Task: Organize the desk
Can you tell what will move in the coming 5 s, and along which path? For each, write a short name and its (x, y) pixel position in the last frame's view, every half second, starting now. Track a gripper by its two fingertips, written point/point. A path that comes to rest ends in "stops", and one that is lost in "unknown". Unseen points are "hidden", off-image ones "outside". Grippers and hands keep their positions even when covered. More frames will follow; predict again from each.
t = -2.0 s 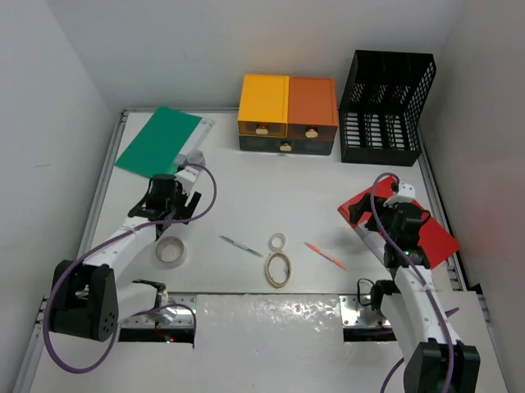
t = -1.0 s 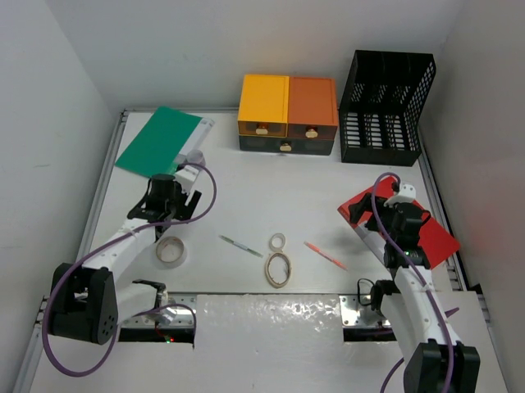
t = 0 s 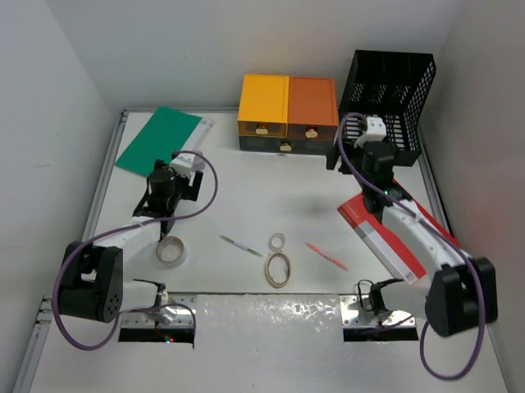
clear drawer of orange box: (312, 132) (312, 132) (312, 132) (312, 132) (313, 136) (315, 147) (315, 152) stops
robot's left gripper: (170, 173)/(195, 181) (171, 172)/(196, 180) (172, 174)/(196, 182) (173, 175)/(197, 183) (173, 175)/(197, 183) (173, 176)/(197, 184) (172, 176)/(196, 184) (171, 176)/(195, 184) (184, 143)/(208, 151) (186, 162)/(207, 169) (189, 161)/(206, 166)
robot's right gripper: (328, 151)/(350, 152) (299, 127)/(321, 126) (307, 132)/(321, 131) (308, 133)/(318, 133) (309, 138)/(319, 138) (310, 158)/(320, 158) (303, 179)/(323, 175) (298, 186)/(323, 177) (301, 188)/(327, 178) (304, 192)/(330, 181) (305, 192)/(331, 181)

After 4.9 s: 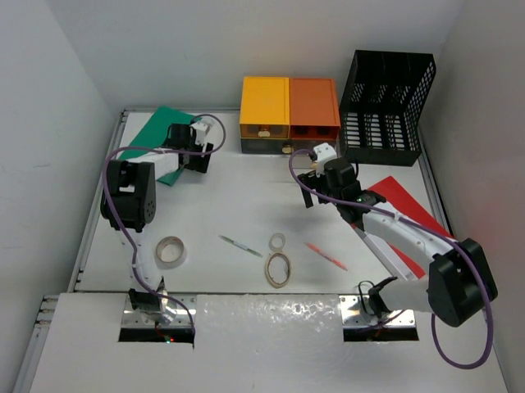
small clear plastic jar: hidden hidden hidden (223, 198) (229, 206) (231, 209) (232, 209) (232, 209) (232, 209) (235, 204) (251, 185)
robot's left gripper: (188, 161)/(206, 167) (192, 161)/(206, 165) (195, 164)/(206, 174) (219, 187)/(224, 204) (225, 198)/(228, 216) (228, 201)/(230, 219) (228, 202)/(231, 220) (229, 201)/(231, 219) (228, 201)/(230, 219) (227, 194)/(232, 224) (213, 191)/(224, 221)
robot's right gripper: (305, 192)/(331, 181) (305, 194)/(331, 183) (296, 200)/(317, 182) (271, 203)/(285, 182) (248, 217)/(250, 187) (238, 221)/(237, 192) (231, 212)/(230, 194) (230, 214)/(229, 195) (229, 212)/(229, 199) (236, 211)/(238, 198) (244, 192)/(250, 181)

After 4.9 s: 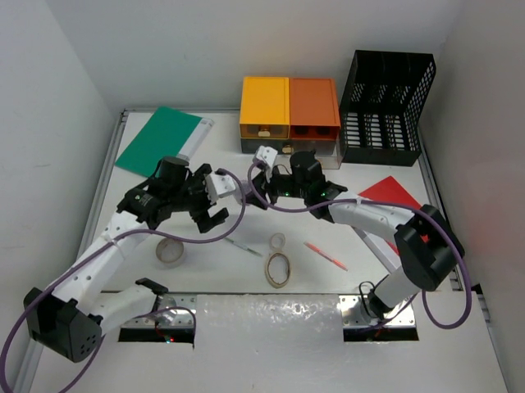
small clear plastic jar: (244, 193) (293, 133) (310, 137) (313, 142) (312, 145) (312, 145) (313, 145) (312, 140) hidden hidden hidden
clear drawer of orange box: (315, 154) (315, 154) (315, 154) (315, 154) (315, 154) (315, 154) (315, 154) (314, 149) (314, 139) (313, 134) (313, 133)
robot's left gripper: (215, 191)/(225, 221) (192, 183)/(213, 205) (193, 188)/(214, 210) (193, 189)/(214, 210) (193, 189)/(214, 210) (193, 188)/(214, 210) (192, 189)/(213, 210) (191, 191)/(212, 212) (192, 192)/(212, 213) (192, 193)/(212, 214) (204, 179)/(224, 201)
robot's right gripper: (243, 196)/(248, 185) (292, 131)/(305, 126) (312, 139)/(324, 138) (310, 141)/(322, 140) (304, 144)/(323, 142) (310, 132)/(329, 127) (330, 173)/(331, 173) (324, 161)/(324, 161) (321, 139)/(322, 139) (322, 134)/(322, 134) (323, 144)/(330, 144)

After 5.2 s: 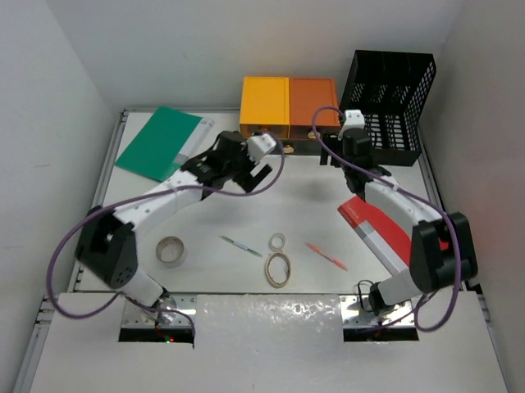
clear drawer of yellow box: (264, 131) (264, 131) (264, 131) (262, 129) (262, 129) (261, 135) (258, 146) (257, 153) stops
robot's left gripper: (235, 156)/(255, 178) (244, 143)/(270, 152) (250, 132)/(275, 137) (254, 130)/(275, 133) (259, 132)/(269, 134) (258, 137)/(267, 139) (253, 159)/(263, 161) (247, 170)/(266, 177) (243, 188)/(256, 211) (242, 231)/(236, 252) (242, 245)/(241, 247)
robot's right gripper: (325, 150)/(348, 149) (341, 168)/(365, 169) (341, 171)/(364, 172) (343, 176)/(365, 176) (343, 175)/(366, 175) (343, 176)/(365, 175) (336, 180)/(357, 178) (324, 188)/(348, 183) (321, 198)/(344, 192) stops

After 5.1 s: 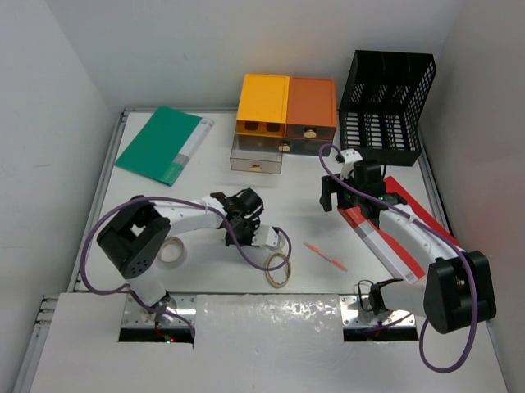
grey-green pen: (241, 244) (251, 158) (256, 126) (256, 138) (256, 146) (261, 148) (266, 150) (270, 152) stops
orange pen: (326, 256) (326, 256) (326, 256) (326, 256) (326, 256) (326, 256) (326, 256) (326, 256) (326, 255) (304, 200) (269, 138)
robot's left gripper: (242, 245)/(241, 246) (264, 171)/(265, 173) (261, 124)/(263, 125) (250, 139)/(261, 146) (200, 88)/(226, 99) (110, 207)/(135, 208) (124, 228)/(148, 230) (126, 222)/(149, 225) (123, 216)/(147, 219) stops
robot's right gripper: (321, 200)/(344, 194) (321, 200)/(344, 194) (321, 201)/(344, 195) (321, 202)/(344, 196) (320, 203)/(343, 197) (315, 202)/(336, 197) (314, 202)/(336, 196) (311, 250)/(328, 236) (321, 247)/(322, 246) (310, 219)/(310, 219) (257, 99)/(258, 99)

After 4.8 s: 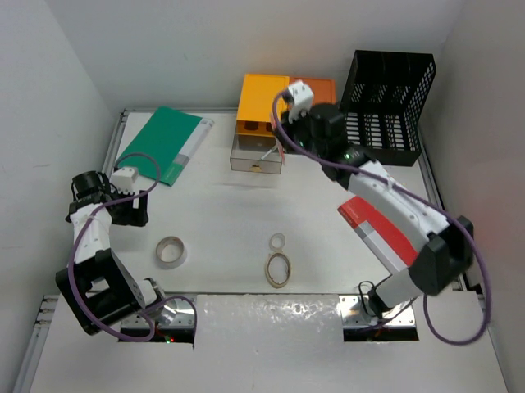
clear drawer of yellow box: (257, 154) (257, 154) (257, 154) (257, 154) (257, 153) (259, 143) (260, 133) (262, 129) stops
orange pen: (278, 139) (259, 138) (256, 145) (257, 149) (258, 148) hidden hidden hidden hidden hidden hidden
robot's right gripper: (275, 130)/(276, 130) (256, 130)/(256, 130) (253, 139)/(265, 132) (261, 133)/(261, 133) (255, 189)/(255, 189) (263, 163)/(264, 163) (271, 145)/(271, 145) (271, 133)/(271, 133) (272, 158)/(288, 152) (279, 145)/(296, 147) (278, 140)/(291, 143)

